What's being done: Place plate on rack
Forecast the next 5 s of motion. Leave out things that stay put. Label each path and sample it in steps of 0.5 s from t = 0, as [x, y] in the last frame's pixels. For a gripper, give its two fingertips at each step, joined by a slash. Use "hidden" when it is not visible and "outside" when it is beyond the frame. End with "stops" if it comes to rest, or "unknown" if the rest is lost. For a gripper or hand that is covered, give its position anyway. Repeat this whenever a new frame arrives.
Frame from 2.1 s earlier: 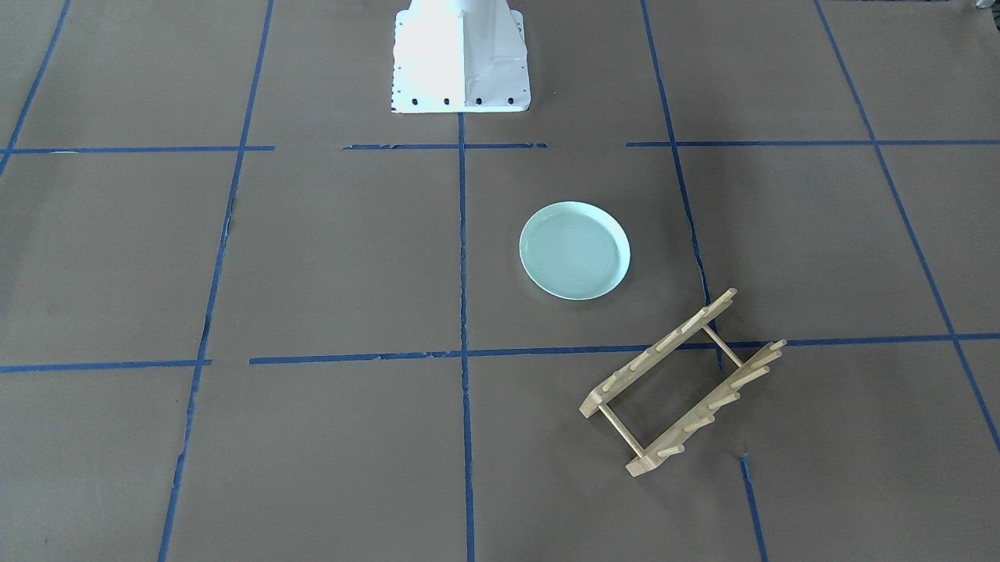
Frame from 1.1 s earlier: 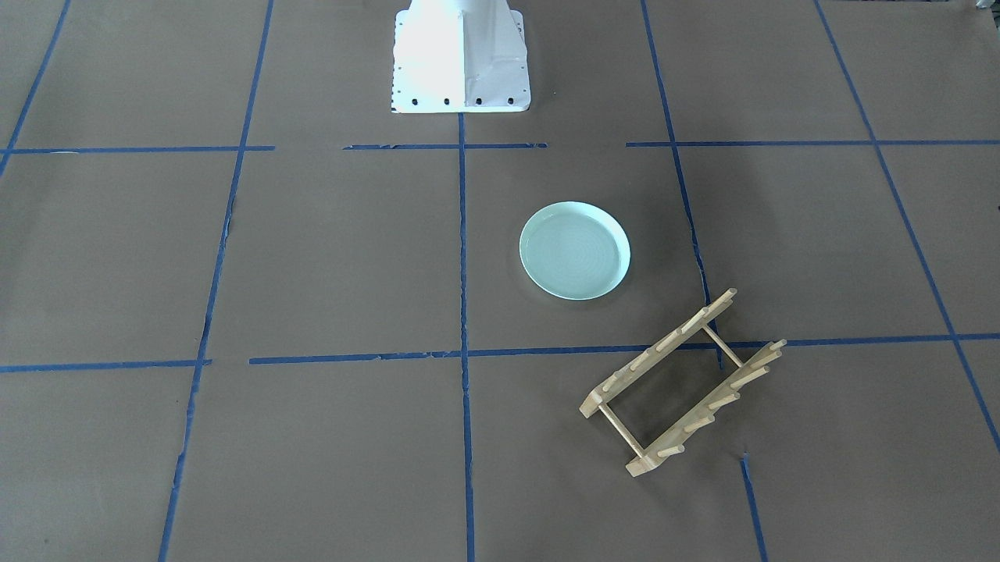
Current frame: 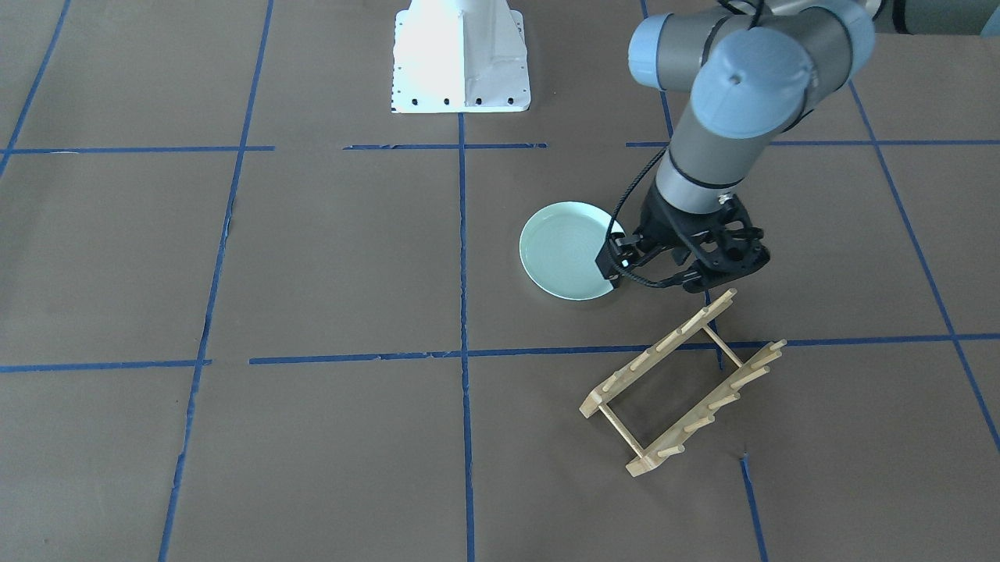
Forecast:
light blue plate: [575, 250] [575, 250] [575, 250] [577, 250] [578, 250] [584, 248] [574, 244] [599, 260] [633, 280] [661, 314] [682, 360]
robot's left gripper: [676, 263]/[617, 283] [583, 275]/[533, 299] [550, 271]/[524, 284] [542, 270]/[527, 277] [541, 272]/[532, 276] [538, 275]/[536, 275] [525, 261]/[524, 262] [518, 238]/[517, 238] [595, 263]/[593, 263] [691, 322]/[690, 322] [751, 363]/[751, 363]

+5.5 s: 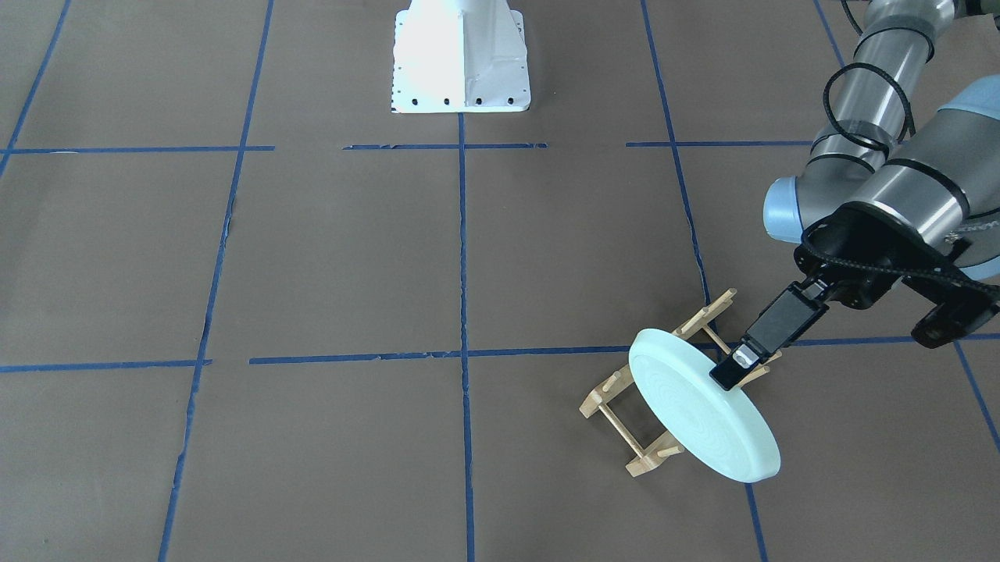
light blue plate: [703, 406] [692, 399] [681, 392] [671, 395] [662, 401] stops
robot's left gripper: [717, 386]/[717, 386] [707, 382]/[707, 382] [688, 374]/[688, 374] [688, 381]/[685, 379] [738, 347]/[711, 351] [887, 297]/[833, 297] outside outside outside outside outside

